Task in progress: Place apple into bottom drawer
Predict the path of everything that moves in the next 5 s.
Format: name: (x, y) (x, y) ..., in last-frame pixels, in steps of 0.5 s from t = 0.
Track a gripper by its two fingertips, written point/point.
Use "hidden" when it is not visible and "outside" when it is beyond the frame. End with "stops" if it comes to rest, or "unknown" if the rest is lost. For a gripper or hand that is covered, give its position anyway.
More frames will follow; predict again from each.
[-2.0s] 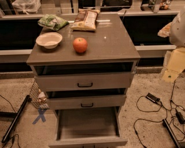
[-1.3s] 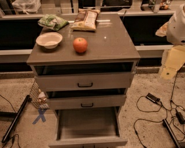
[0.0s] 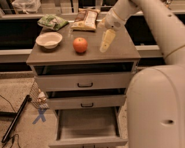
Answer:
red apple: (80, 45) (80, 45) (80, 45) (80, 45) (80, 45) (81, 45) (82, 43) (90, 39) (96, 41) (100, 45) (101, 51)
robot gripper: (102, 51)/(98, 26) (101, 50)/(98, 25) (95, 49)/(94, 25) (86, 48)/(87, 25) (79, 50)/(81, 30) (76, 51)/(79, 36) (77, 49)/(81, 37) (86, 46)/(89, 32) (92, 48)/(94, 33) (97, 53)/(98, 38) (98, 58)/(99, 43)

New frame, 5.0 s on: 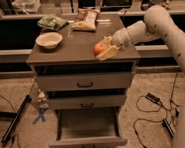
red apple: (101, 51) (102, 63) (104, 88) (103, 94) (105, 100) (106, 105) (107, 110) (107, 113) (106, 114) (104, 121) (103, 127)
robot gripper: (98, 58)/(99, 43) (98, 71)/(99, 56) (101, 96)/(100, 80) (99, 102)/(99, 86) (101, 108)/(101, 93) (102, 112)/(102, 98) (103, 117)/(103, 103) (104, 121)/(102, 107) (104, 121)/(102, 108) (103, 128)/(100, 116) (102, 134)/(99, 121)

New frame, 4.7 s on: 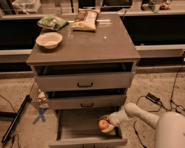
red apple: (104, 125) (103, 128) (101, 129) (99, 129) (96, 128) (95, 128) (94, 128) (94, 128) (96, 129) (97, 130) (96, 131)
robot gripper: (102, 132)/(100, 119) (101, 135)/(99, 122) (99, 136)/(98, 123) (96, 135)/(96, 123) (93, 134)/(94, 123) (92, 134)/(93, 123) (91, 134)/(92, 123) (90, 135)/(91, 122) (91, 137)/(92, 119) (92, 140)/(92, 117) (93, 142)/(90, 117)

